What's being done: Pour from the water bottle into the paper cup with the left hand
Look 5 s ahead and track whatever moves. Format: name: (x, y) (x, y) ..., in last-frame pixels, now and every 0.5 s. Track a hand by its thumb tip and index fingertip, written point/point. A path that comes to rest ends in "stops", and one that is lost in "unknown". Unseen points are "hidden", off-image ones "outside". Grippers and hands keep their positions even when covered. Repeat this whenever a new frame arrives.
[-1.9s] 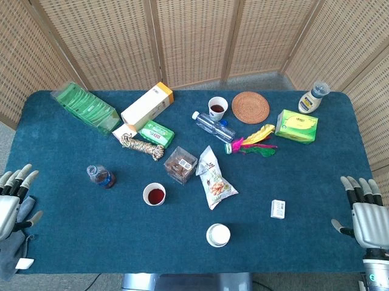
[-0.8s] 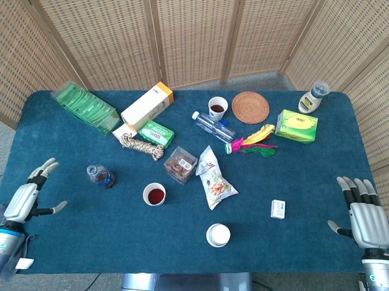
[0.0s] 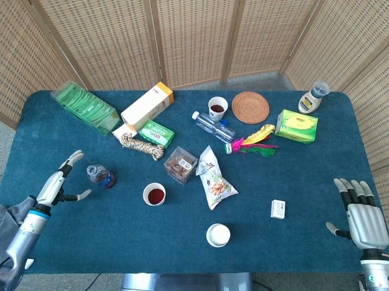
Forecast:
clear blue-labeled bottle with dark liquid: (101, 176) (101, 176) (101, 176) (103, 176) (101, 175) (99, 174) (99, 172) (106, 172) (114, 172) (122, 173) (126, 171)
left robot hand: (91, 190)/(83, 155) (100, 190)/(94, 154) (106, 189)/(100, 154) (108, 187)/(102, 153) (107, 182)/(106, 161) (104, 179)/(106, 164) (103, 180)/(108, 163) (111, 181)/(118, 163) (119, 180)/(129, 164) (126, 180)/(139, 166) (131, 180)/(145, 168)
right robot hand: (326, 223)/(334, 179) (328, 222)/(336, 179) (328, 222)/(337, 179) (328, 222)/(338, 179) (329, 222)/(338, 179) (329, 222)/(338, 179) (328, 223)/(337, 179) (330, 222)/(340, 178) (332, 221)/(344, 177) (334, 220)/(347, 176) (334, 219)/(347, 176)

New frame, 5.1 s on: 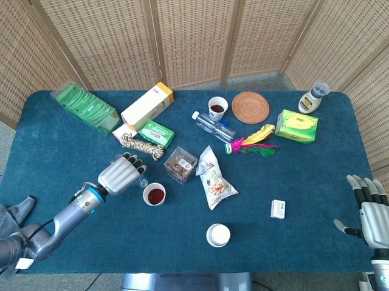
clear blue-labeled bottle with dark liquid: (127, 171) (134, 169) (138, 168) (140, 167) (141, 166) (142, 165) (141, 165) (139, 166) (133, 169) (117, 171) (96, 168)
left robot hand: (131, 180)/(146, 168) (138, 181)/(154, 170) (142, 180)/(157, 172) (143, 180)/(158, 173) (143, 178)/(159, 173) (143, 178)/(160, 174) (142, 178)/(159, 174) (141, 179)/(158, 174) (136, 180)/(153, 171) (122, 180)/(135, 163) (102, 176)/(107, 157)

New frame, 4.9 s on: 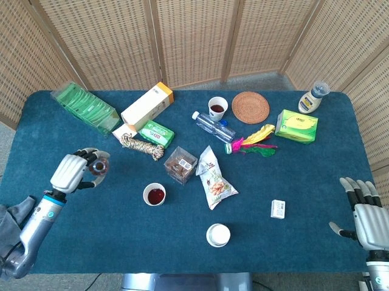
clear blue-labeled bottle with dark liquid: (97, 167) (89, 168) (85, 170) (88, 173) (90, 174) stops
left robot hand: (104, 176)/(109, 156) (95, 176)/(98, 159) (91, 177)/(92, 162) (93, 179)/(94, 161) (95, 180)/(92, 155) (95, 182)/(88, 152) (92, 183)/(84, 153) (80, 187)/(70, 155) (59, 191)/(50, 158) (40, 199)/(35, 163) (36, 204)/(32, 167)
right robot hand: (329, 222)/(340, 178) (328, 223)/(338, 179) (327, 224)/(336, 179) (327, 224)/(336, 179) (327, 223)/(336, 179) (327, 224)/(337, 179) (327, 224)/(336, 180) (325, 225)/(335, 181) (327, 224)/(336, 180) (334, 216)/(346, 173) (334, 216)/(347, 173)

